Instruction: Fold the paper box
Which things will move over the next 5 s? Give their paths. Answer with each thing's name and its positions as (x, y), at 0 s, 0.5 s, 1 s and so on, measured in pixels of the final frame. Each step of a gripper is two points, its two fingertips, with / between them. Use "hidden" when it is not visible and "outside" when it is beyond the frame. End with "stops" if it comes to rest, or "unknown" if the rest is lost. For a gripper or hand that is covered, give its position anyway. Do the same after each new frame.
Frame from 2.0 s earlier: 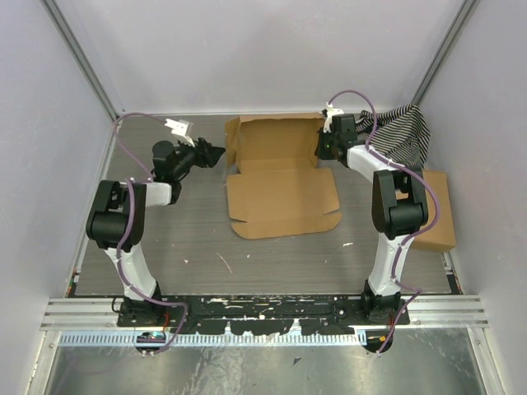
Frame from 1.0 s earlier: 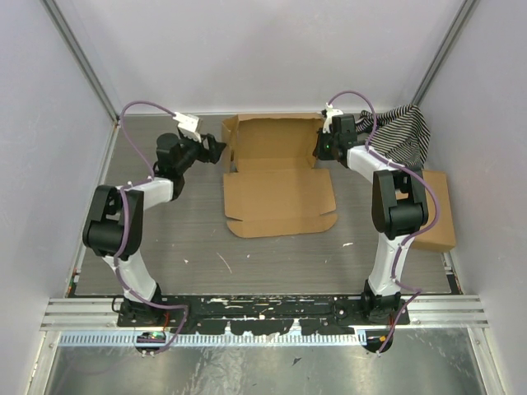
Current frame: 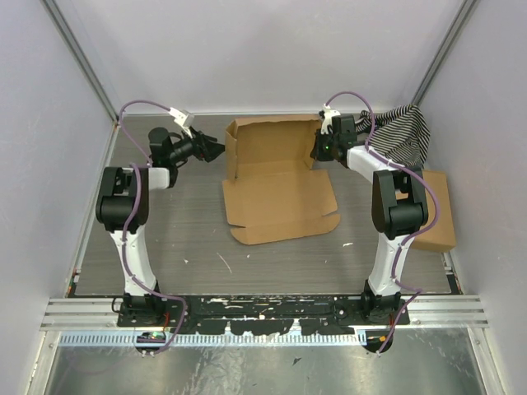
brown cardboard box with hinged lid: (278, 178) (280, 178) (277, 177) (274, 176) (265, 175) (261, 178) (257, 182) (254, 185) (249, 188) (248, 197) (251, 197)
robot's left gripper: (217, 139)/(227, 145) (226, 144)/(235, 149) (225, 143)/(237, 150) (224, 142)/(238, 148) (226, 145)/(237, 148) (224, 146)/(224, 146) (217, 148)/(217, 148) (205, 158)/(216, 159) (186, 161)/(203, 160) (178, 168)/(195, 166) (169, 181)/(187, 179)
robot's right gripper: (312, 155)/(312, 155) (312, 156)/(312, 156) (312, 155)/(312, 155) (309, 156)/(310, 156) (304, 158)/(304, 158) (300, 159)/(301, 159) (295, 164)/(296, 164) (293, 165)/(293, 165) (290, 164)/(290, 164) (281, 177)/(295, 178) (277, 131)/(290, 128)

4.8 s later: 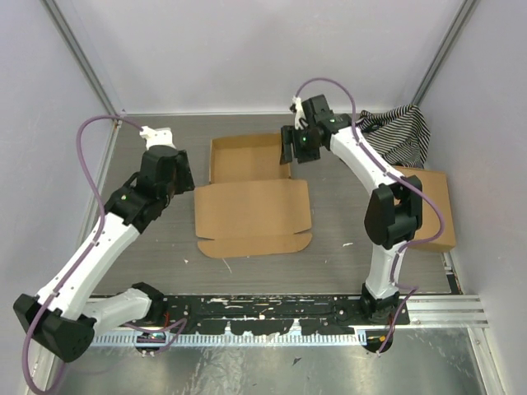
brown cardboard box with hinged lid: (251, 197) (251, 197) (251, 197) (239, 228) (230, 243) (228, 244) (228, 244) (203, 202) (224, 194) stops
robot's left gripper: (172, 176)/(190, 174) (171, 185)/(189, 183) (176, 189)/(193, 187) (185, 187)/(201, 185) (188, 191)/(203, 189) (184, 190)/(200, 188) (182, 191)/(197, 189) (187, 192)/(202, 190) (194, 192)/(208, 190) (187, 194)/(203, 191) (180, 193)/(196, 190)
robot's right gripper: (281, 163)/(298, 162) (275, 129)/(287, 126) (285, 143)/(287, 142) (294, 181)/(301, 182) (277, 157)/(293, 153) (245, 174)/(258, 165) (242, 184)/(253, 175) (272, 171)/(272, 171) (264, 223)/(278, 222) (265, 189)/(293, 183) (258, 166)/(277, 154)

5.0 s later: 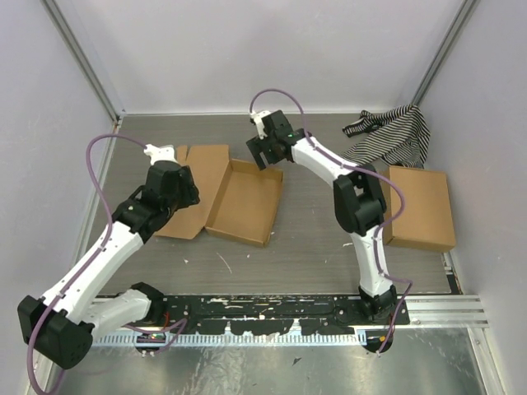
brown cardboard box with hinged lid: (221, 196) (221, 196) (238, 181) (241, 186) (243, 189) (243, 189) (243, 189) (243, 190) (246, 191) (249, 193) (249, 188)
robot's left gripper: (180, 193)/(196, 190) (177, 195)/(192, 192) (176, 189)/(191, 183) (181, 183)/(192, 177) (179, 177)/(191, 171) (183, 163)/(194, 157) (186, 166)/(196, 161) (192, 166)/(199, 162) (205, 155)/(213, 153) (211, 159)/(219, 158) (211, 160)/(211, 160)
robot's right gripper: (259, 164)/(279, 153) (252, 164)/(258, 160) (282, 178)/(282, 178) (283, 204)/(283, 204) (283, 207)/(305, 207) (302, 138)/(317, 142) (286, 158)/(298, 162) (280, 157)/(286, 158) (280, 160)/(286, 160) (277, 162)/(283, 161) (282, 161)/(291, 160)

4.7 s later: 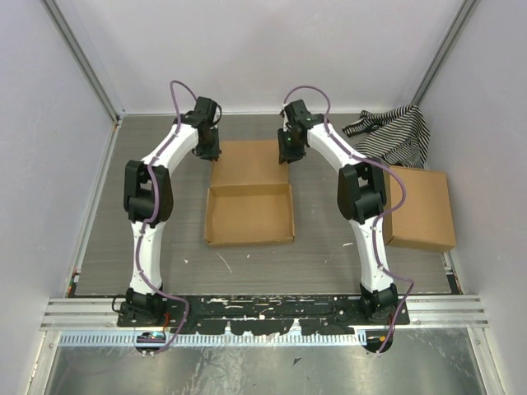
brown cardboard box with hinged lid: (249, 193) (249, 183) (249, 173) (251, 165) (253, 159) (252, 153) (251, 148) (253, 150) (255, 152) stops
robot's left gripper: (214, 160)/(216, 160) (205, 157)/(205, 157) (206, 146)/(206, 146) (207, 138)/(207, 138) (208, 133)/(208, 133) (210, 133)/(210, 133) (190, 113)/(207, 114) (193, 106)/(210, 108) (197, 120)/(213, 122) (199, 118)/(214, 121) (215, 114)/(215, 114)
robot's right gripper: (279, 163)/(285, 163) (290, 155)/(300, 155) (292, 148)/(304, 148) (298, 134)/(309, 132) (295, 136)/(303, 134) (299, 134)/(299, 134) (303, 131)/(303, 131) (305, 129)/(305, 129) (304, 131)/(304, 131) stops

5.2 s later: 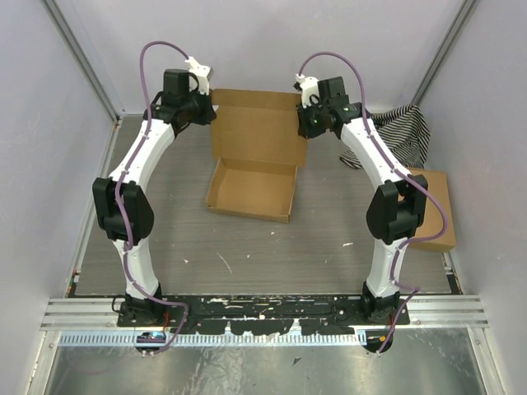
brown cardboard box with hinged lid: (255, 154) (258, 158) (258, 156) (255, 145) (249, 148) (254, 158) (257, 171) (257, 190) (258, 196) (259, 197) (258, 188)
robot's left gripper: (215, 116)/(215, 116) (213, 126)/(213, 126) (213, 123)/(213, 123) (214, 113)/(214, 113) (212, 117)/(212, 117) (211, 134)/(211, 134) (216, 147)/(216, 147) (193, 173)/(205, 173) (185, 190)/(201, 188) (206, 193)/(221, 191) (218, 187)/(231, 186)
robot's right gripper: (299, 133)/(300, 132) (301, 137)/(306, 135) (304, 130)/(304, 130) (298, 121)/(298, 121) (289, 123)/(289, 123) (292, 129)/(292, 129) (297, 145)/(297, 145) (294, 179)/(309, 178) (295, 194)/(322, 189) (299, 190)/(317, 191) (288, 185)/(297, 186)

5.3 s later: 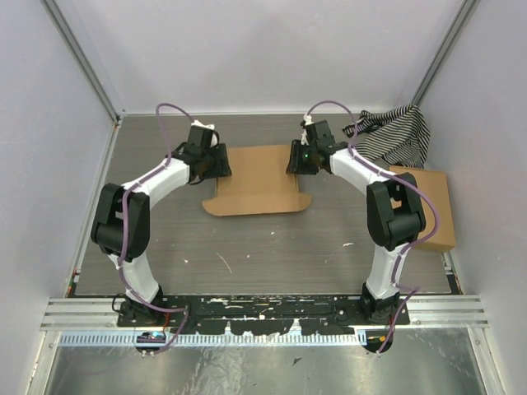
robot's left gripper: (217, 175)/(231, 173) (203, 171)/(211, 169) (200, 184)/(219, 180) (207, 189)/(226, 187) (213, 193)/(231, 193) (216, 201)/(231, 200) (215, 202)/(229, 202) (214, 201)/(229, 201) (209, 207)/(225, 206) (211, 206)/(227, 205) (219, 208)/(229, 207)
robot's right gripper: (287, 172)/(296, 172) (297, 167)/(314, 170) (284, 188)/(305, 189) (281, 196)/(303, 195) (281, 199)/(300, 198) (281, 204)/(297, 202) (286, 199)/(299, 199) (286, 198)/(303, 198) (286, 202)/(304, 202) (285, 205)/(304, 205) (283, 204)/(298, 204)

